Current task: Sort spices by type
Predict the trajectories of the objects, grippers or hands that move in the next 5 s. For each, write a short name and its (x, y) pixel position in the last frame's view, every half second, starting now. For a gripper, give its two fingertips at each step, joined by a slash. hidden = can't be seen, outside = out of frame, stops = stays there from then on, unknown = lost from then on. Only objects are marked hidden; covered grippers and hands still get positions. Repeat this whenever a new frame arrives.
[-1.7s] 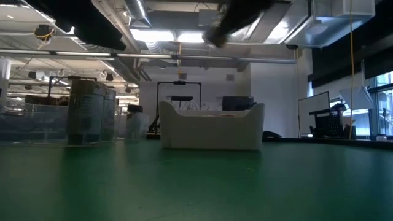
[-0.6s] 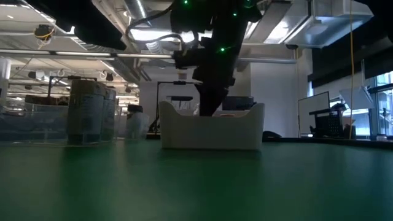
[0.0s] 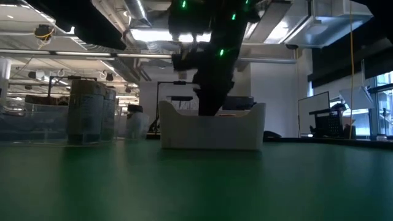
robot's left gripper: (126, 47)/(122, 38) (126, 47)/(122, 38) (129, 42)/(126, 29) (137, 55)/(132, 43) (138, 62)/(132, 54) stops
robot's right gripper: (201, 127)/(204, 121) (280, 35)/(269, 48) outside outside outside outside outside outside outside outside outside

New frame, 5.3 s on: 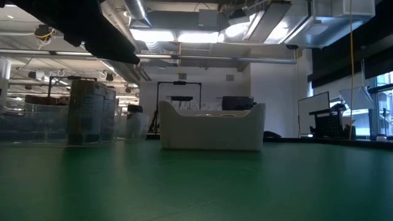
dark spice container: hidden hidden (257, 66) (227, 76) (200, 80) (201, 106) hidden hidden hidden hidden hidden
robot's left gripper: (139, 61)/(135, 51) (141, 47)/(136, 35) (134, 43)/(127, 35) (132, 51)/(126, 45) (128, 51)/(122, 47) (126, 58)/(122, 56) (126, 58)/(123, 56) (126, 58)/(123, 56) (126, 58)/(121, 54) (140, 40)/(130, 30) (150, 42)/(139, 28)
robot's right gripper: outside outside (278, 67)/(278, 66) (233, 76)/(233, 73) (204, 81)/(206, 79) (205, 106)/(207, 105) (204, 123)/(206, 121) (205, 120)/(209, 116) (223, 52)/(223, 56) outside/(293, 17) outside

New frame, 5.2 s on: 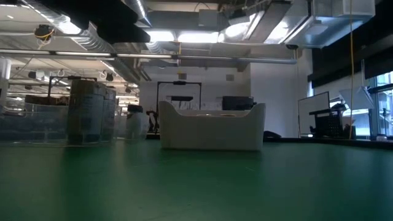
labelled glass spice jar with tan lid: hidden hidden hidden hidden hidden hidden hidden (227, 90) (198, 96) (173, 101) (169, 100)
robot's left gripper: (150, 38)/(138, 20) (149, 36)/(135, 19) (149, 37)/(136, 19) (148, 38)/(135, 20) (147, 40)/(134, 23) (147, 40)/(134, 24) (133, 36)/(114, 14) (121, 57)/(103, 39) (122, 56)/(104, 39) (129, 56)/(111, 38) (132, 85)/(120, 77)
robot's right gripper: outside outside outside outside outside outside outside (237, 72)/(245, 78) (212, 83)/(222, 89) (184, 73)/(198, 82) (185, 74)/(197, 82)

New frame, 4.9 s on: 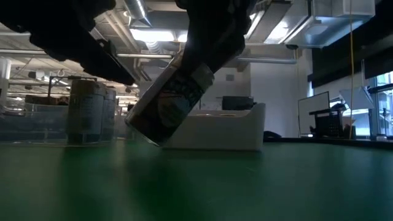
labelled glass spice jar with tan lid: (170, 100) (169, 99) (163, 91) (159, 99) (151, 101) (133, 101) (133, 101) (129, 90) (109, 41) (89, 24) (71, 65)
robot's left gripper: (133, 81)/(118, 71) (136, 114)/(133, 113) (141, 120)/(138, 120) (128, 104)/(110, 98) (131, 57)/(112, 38) (147, 41)/(122, 8) (163, 64)/(134, 37) (160, 70)/(133, 54) (127, 24)/(111, 5) (98, 13)/outside (80, 53)/(84, 47)
robot's right gripper: (185, 74)/(198, 82) (176, 68)/(190, 78) (155, 56)/(171, 69) (148, 54)/(166, 74) (160, 17)/(176, 46) (234, 13)/(243, 29) (261, 30)/(275, 41) (255, 39)/(271, 47) (251, 36)/(269, 43) (248, 33)/(267, 40) (244, 32)/(264, 39)

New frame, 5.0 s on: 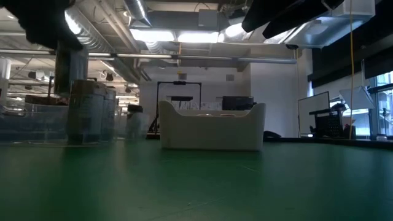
labelled glass spice jar with tan lid: (71, 65) (67, 95) (63, 112) stops
robot's left gripper: (80, 53)/(84, 47) (78, 86)/(84, 81) (73, 87)/(77, 82) (88, 43)/(82, 29) (95, 35)/(89, 30) (88, 37)/(87, 36) (84, 36)/(84, 36) (83, 39)/(83, 39) (78, 31)/(78, 31) (93, 47)/(93, 47) (100, 54)/(100, 54)
robot's right gripper: (244, 32)/(264, 39) (244, 32)/(265, 39) (245, 33)/(265, 40) (229, 44)/(246, 50) (222, 62)/(223, 62) (214, 71)/(213, 72) (246, 63)/(245, 63) (277, 67)/(277, 67) (295, 63)/(295, 64) (297, 66)/(296, 66) (299, 78)/(299, 78)

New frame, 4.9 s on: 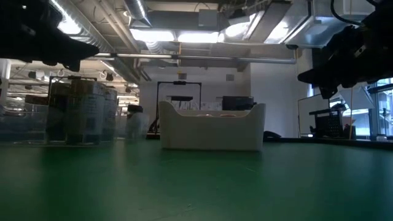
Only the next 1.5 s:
robot's right gripper: (299, 79)/(299, 80) (305, 68)/(305, 68) stops

